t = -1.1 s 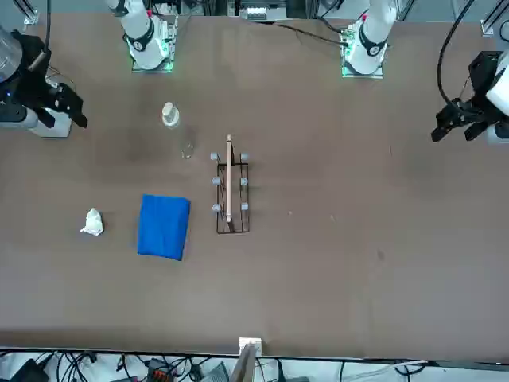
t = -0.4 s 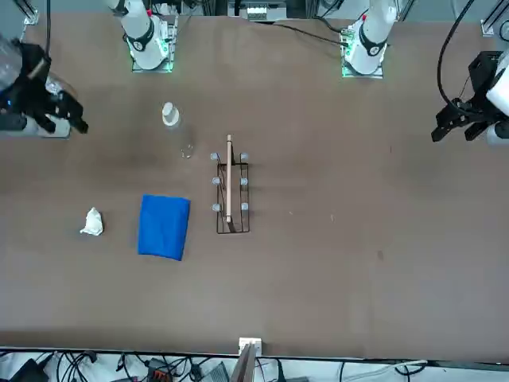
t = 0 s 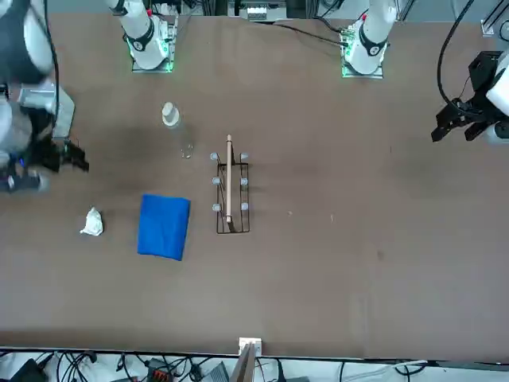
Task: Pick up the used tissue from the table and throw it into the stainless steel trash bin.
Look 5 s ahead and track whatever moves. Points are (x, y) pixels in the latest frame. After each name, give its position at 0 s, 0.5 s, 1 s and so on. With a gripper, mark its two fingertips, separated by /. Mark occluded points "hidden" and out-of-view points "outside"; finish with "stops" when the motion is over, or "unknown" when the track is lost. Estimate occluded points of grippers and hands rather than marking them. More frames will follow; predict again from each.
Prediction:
crumpled white tissue: (92, 222) (92, 222) (92, 222) (92, 222) (92, 222) (89, 218) (79, 207) (53, 171) (27, 135) (23, 105) (38, 108)
left gripper: (87, 169)/(57, 170) (86, 197)/(61, 208) (93, 210)/(76, 224) (102, 214)/(91, 227) (104, 215)/(97, 228) (98, 211)/(91, 224) (87, 200)/(79, 212) (62, 164)/(51, 176) (37, 128)/(23, 140) (33, 98)/(21, 112) (35, 90)/(25, 109)

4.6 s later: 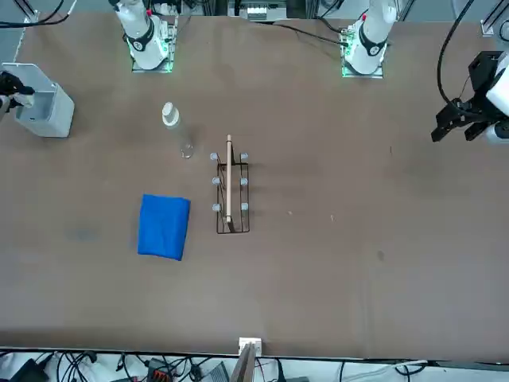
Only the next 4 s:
crumpled white tissue: (24, 99) (43, 111) hidden hidden hidden hidden hidden hidden hidden
left gripper: (34, 92)/(22, 105) (36, 89)/(25, 111) (28, 117)/(13, 141) (39, 151)/(15, 173) (64, 155)/(36, 170) (80, 141)/(48, 150) (86, 123)/(54, 127) (86, 117)/(53, 118) (82, 113)/(47, 113)

